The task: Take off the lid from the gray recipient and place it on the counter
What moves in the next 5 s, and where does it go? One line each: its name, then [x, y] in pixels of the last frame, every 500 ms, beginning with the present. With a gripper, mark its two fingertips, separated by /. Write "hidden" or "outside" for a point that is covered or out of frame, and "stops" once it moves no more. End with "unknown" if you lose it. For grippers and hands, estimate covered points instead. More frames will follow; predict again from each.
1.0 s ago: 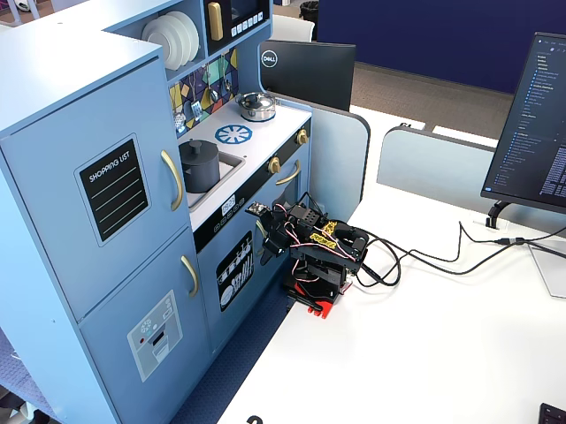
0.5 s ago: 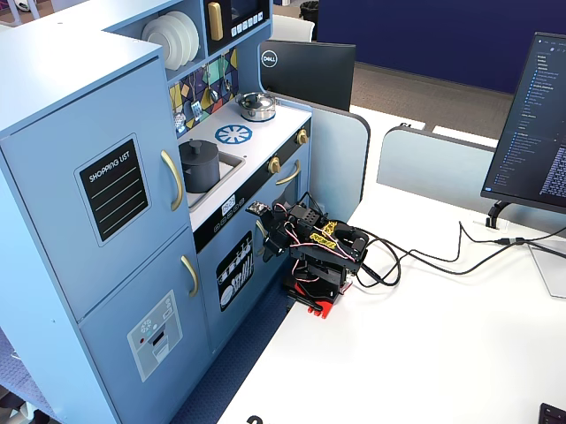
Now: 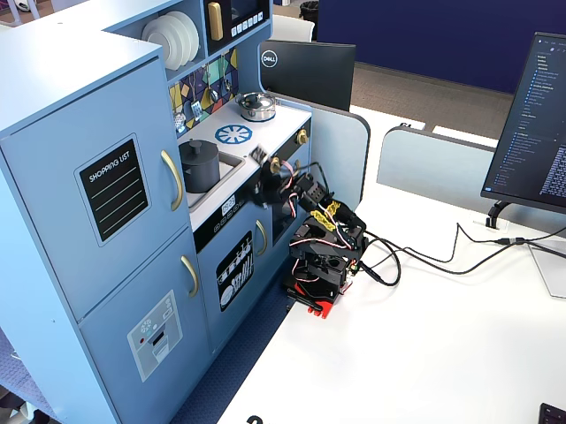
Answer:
gray round lid: [197, 152] [197, 152] [197, 152] [197, 152] [214, 144] [234, 133] [249, 132] [251, 140] [248, 144] stops
black robot gripper: [257, 206]/[264, 205] [216, 155]/[227, 146] [196, 150]/[209, 140] [187, 151]/[193, 142] [204, 142]/[209, 135] [228, 131]/[233, 126] [243, 128]/[249, 125] [244, 136]/[253, 132] [240, 137]/[256, 132] [242, 164]/[260, 158] [253, 229]/[267, 224]

